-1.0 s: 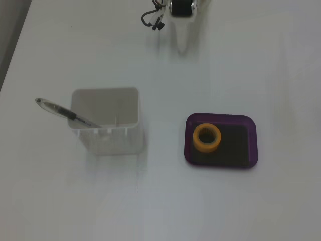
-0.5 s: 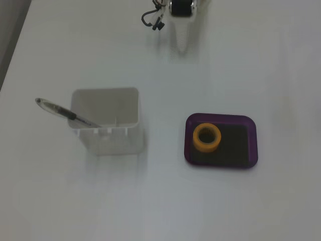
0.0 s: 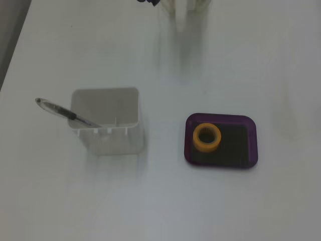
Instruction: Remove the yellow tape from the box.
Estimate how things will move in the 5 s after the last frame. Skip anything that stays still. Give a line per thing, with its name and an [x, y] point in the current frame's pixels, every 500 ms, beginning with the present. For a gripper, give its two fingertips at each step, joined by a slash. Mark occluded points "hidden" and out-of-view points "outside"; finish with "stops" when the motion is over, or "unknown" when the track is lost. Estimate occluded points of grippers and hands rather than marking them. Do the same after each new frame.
yellow tape roll: [207, 138] [207, 138] [207, 138] [207, 138] [208, 140] [205, 143] [200, 145] [200, 144] [201, 142] [202, 139] [198, 112]
purple tray with black base: [221, 141] [221, 141] [221, 141] [221, 141] [222, 144] [219, 147] [214, 148] [214, 148] [214, 147] [216, 146] [218, 148]
gripper: [182, 36]/[182, 36] [209, 66]/[212, 72] [215, 108]/[218, 116] [216, 119]/[218, 127] [216, 123]/[218, 131] [213, 124]/[215, 132] [208, 125]/[210, 133] [207, 126]/[209, 134] [206, 128]/[207, 136] [201, 130]/[201, 131] [207, 114]/[207, 114]

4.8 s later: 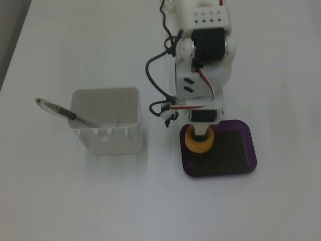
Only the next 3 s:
yellow tape roll: [199, 138] [196, 73] [192, 77] [187, 80] [183, 84] stops
gripper: [201, 131]/[201, 131] [195, 76]/[195, 77] [183, 72]/[183, 72] [183, 76]/[183, 77] [184, 56]/[184, 64] [184, 38]/[185, 40] [184, 49]/[184, 52]

